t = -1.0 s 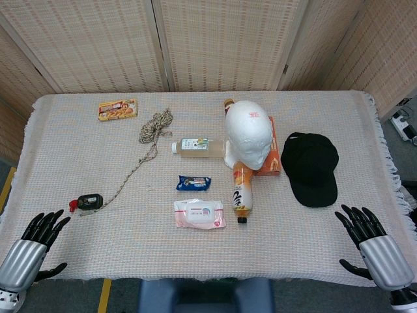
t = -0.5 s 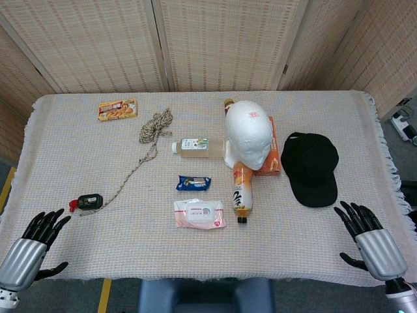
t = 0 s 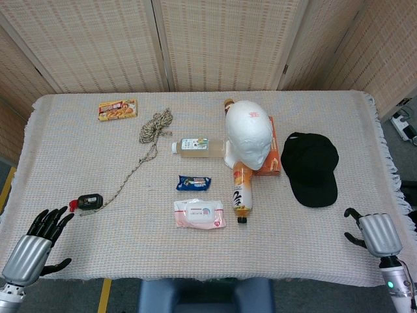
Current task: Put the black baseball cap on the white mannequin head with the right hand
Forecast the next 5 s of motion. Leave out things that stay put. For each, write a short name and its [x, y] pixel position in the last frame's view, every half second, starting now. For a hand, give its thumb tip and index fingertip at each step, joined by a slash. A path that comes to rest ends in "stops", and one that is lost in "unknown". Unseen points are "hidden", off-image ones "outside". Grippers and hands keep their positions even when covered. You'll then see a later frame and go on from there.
black baseball cap: [310, 168] [310, 168] [310, 168] [310, 169] [308, 163] [309, 155] [314, 143] [311, 121] [287, 98] [249, 112] [253, 127]
left robot hand: [71, 260]/[73, 214] [71, 257]/[73, 212] [68, 255]/[70, 210] [65, 250]/[66, 206] [62, 246]/[63, 203] [61, 244]/[58, 201] [59, 244]/[56, 201] [58, 244]/[54, 200] [60, 245]/[55, 200] [60, 248]/[56, 203] [59, 250]/[54, 205]
right robot hand: [345, 233]/[345, 215] [337, 222]/[340, 207] [323, 214]/[326, 198] [319, 207]/[324, 194] [316, 201]/[323, 187] [320, 188]/[327, 176] [329, 177]/[332, 165] [328, 158]/[329, 144] [305, 138]/[306, 124] [263, 150]/[265, 139] [273, 166]/[276, 151]

